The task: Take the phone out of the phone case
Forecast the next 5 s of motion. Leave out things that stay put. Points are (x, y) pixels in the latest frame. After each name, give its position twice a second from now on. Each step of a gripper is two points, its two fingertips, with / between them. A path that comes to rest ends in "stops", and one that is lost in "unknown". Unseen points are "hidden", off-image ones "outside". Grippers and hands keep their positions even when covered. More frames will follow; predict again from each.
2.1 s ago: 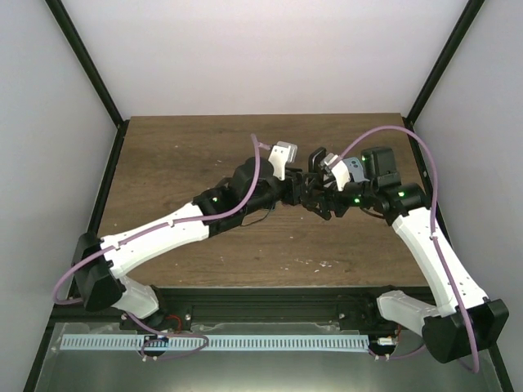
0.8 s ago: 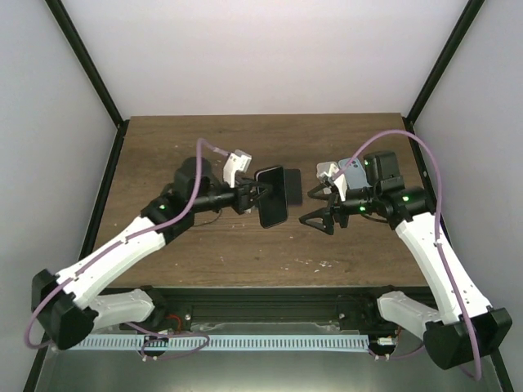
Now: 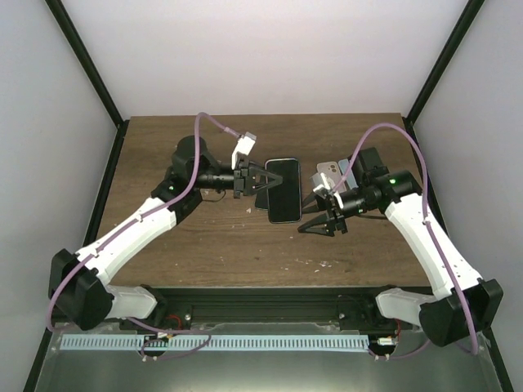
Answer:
black smartphone: (284, 190) (282, 193) (281, 195) (278, 199) (276, 199) (274, 191) (273, 181) (274, 174) (273, 172) (274, 170) (279, 177)
black phone case: (284, 190) (282, 193) (281, 195) (278, 199) (276, 199) (274, 191) (273, 181) (274, 174) (273, 172) (274, 170) (279, 177)
robot's left gripper: (281, 177)/(281, 178) (281, 181)/(280, 181) (280, 181)/(279, 182) (278, 186)/(277, 187) (277, 185)/(277, 185) (275, 180)/(275, 181) (275, 167)/(274, 168) (274, 163)/(273, 163) (272, 160)/(272, 161) (273, 158)/(272, 159) (269, 166)/(276, 167)
robot's right gripper: (299, 230)/(294, 213) (297, 235)/(293, 223) (293, 231)/(290, 222) (287, 237)/(285, 231) (284, 233)/(283, 227) (280, 225)/(279, 220) (282, 210)/(282, 204) (280, 202)/(280, 195) (282, 193)/(281, 181) (282, 182)/(281, 178) (286, 192)/(287, 191)

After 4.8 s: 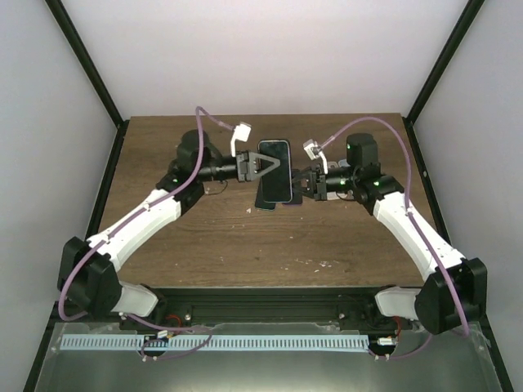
black smartphone: (275, 171) (287, 190) (298, 210) (307, 226) (306, 224) (306, 221) (276, 204) (247, 186) (239, 185) stops
black phone case: (275, 171) (287, 190) (299, 209) (309, 225) (309, 223) (316, 220) (320, 200) (323, 180) stops
robot's left gripper: (276, 161)/(279, 162) (257, 187)/(269, 191) (293, 234)/(304, 245) (300, 236)/(311, 248) (301, 235)/(308, 242) (300, 232)/(301, 233) (275, 202)/(277, 203) (238, 190)/(239, 191) (238, 194)/(239, 195) (242, 196)/(243, 197) (239, 195)/(243, 201)
robot's right gripper: (283, 185)/(283, 185) (299, 205)/(300, 205) (307, 237)/(308, 238) (308, 241)/(309, 242) (307, 239)/(308, 239) (306, 234)/(307, 234) (313, 221)/(315, 221) (329, 187)/(330, 186) stops

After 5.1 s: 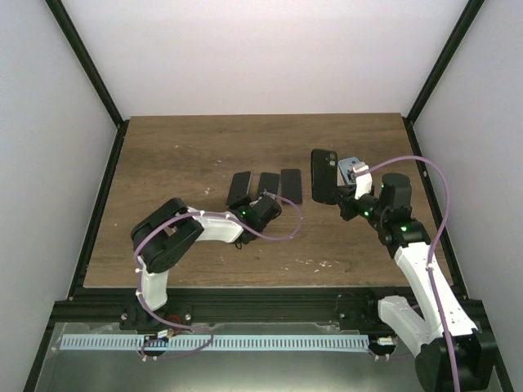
black phone case: (324, 176) (325, 175) (329, 152) (338, 182) (362, 204) (371, 210) stops
robot's left gripper: (239, 195)/(243, 202) (234, 198)/(243, 209) (226, 180)/(250, 194) (193, 189)/(220, 197) (184, 184)/(212, 191) (183, 184)/(211, 190) (184, 184)/(211, 191) (184, 185)/(211, 191) (179, 183)/(211, 190) (169, 180)/(203, 184) (162, 178)/(197, 181)
robot's right gripper: (331, 189)/(332, 189) (332, 189)/(333, 189) (339, 163)/(340, 163) (345, 195)/(346, 195) (375, 214)/(376, 214) (380, 219)/(381, 219) (382, 220)/(385, 220) (386, 217)/(394, 216) (385, 180)/(394, 176) (361, 152)/(389, 140) (360, 153)/(386, 149)

